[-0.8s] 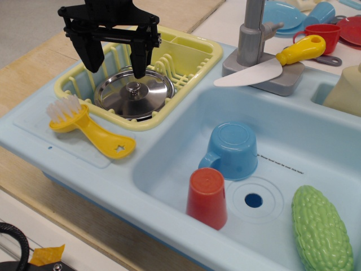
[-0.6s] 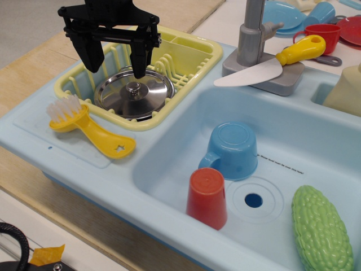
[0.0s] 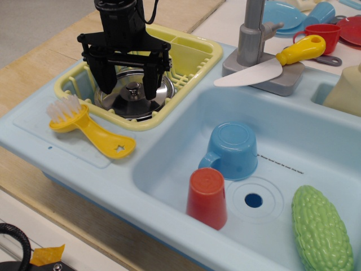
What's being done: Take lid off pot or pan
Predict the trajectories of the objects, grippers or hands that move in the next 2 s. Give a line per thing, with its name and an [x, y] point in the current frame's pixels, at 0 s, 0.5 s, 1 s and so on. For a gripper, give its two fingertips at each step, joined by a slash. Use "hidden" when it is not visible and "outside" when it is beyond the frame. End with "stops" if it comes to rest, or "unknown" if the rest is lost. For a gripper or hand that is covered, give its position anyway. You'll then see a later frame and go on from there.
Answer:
steel pot lid: [134, 94] [136, 94] [140, 77] [153, 39] [165, 22]
black robot gripper: [108, 93]/[151, 99] [121, 96]/[145, 99] [132, 82]/[146, 83] [144, 44]/[158, 45] [158, 28]/[171, 28]

